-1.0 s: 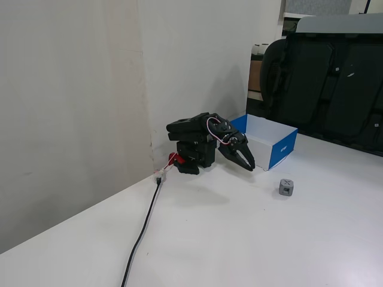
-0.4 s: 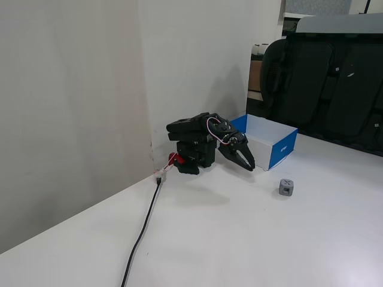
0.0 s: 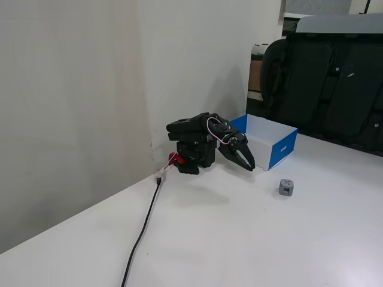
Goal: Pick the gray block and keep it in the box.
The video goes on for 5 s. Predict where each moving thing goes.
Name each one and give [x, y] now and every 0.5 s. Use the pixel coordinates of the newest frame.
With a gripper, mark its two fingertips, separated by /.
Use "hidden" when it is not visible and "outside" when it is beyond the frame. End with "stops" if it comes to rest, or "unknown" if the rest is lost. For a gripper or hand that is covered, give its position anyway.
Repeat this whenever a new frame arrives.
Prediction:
gray block: [286, 187] [286, 187] [286, 187] [286, 187] [286, 187] [284, 183] [278, 151] [273, 131] [271, 145] stops
black robot gripper: [251, 170]/[254, 167] [255, 164]/[257, 161] [263, 153]/[268, 150] [271, 170]/[287, 166] [274, 184]/[298, 182] [276, 184]/[297, 185] [274, 155]/[286, 153] [270, 120]/[277, 111] [267, 121]/[272, 108] [267, 133]/[271, 124] [267, 143]/[270, 139]

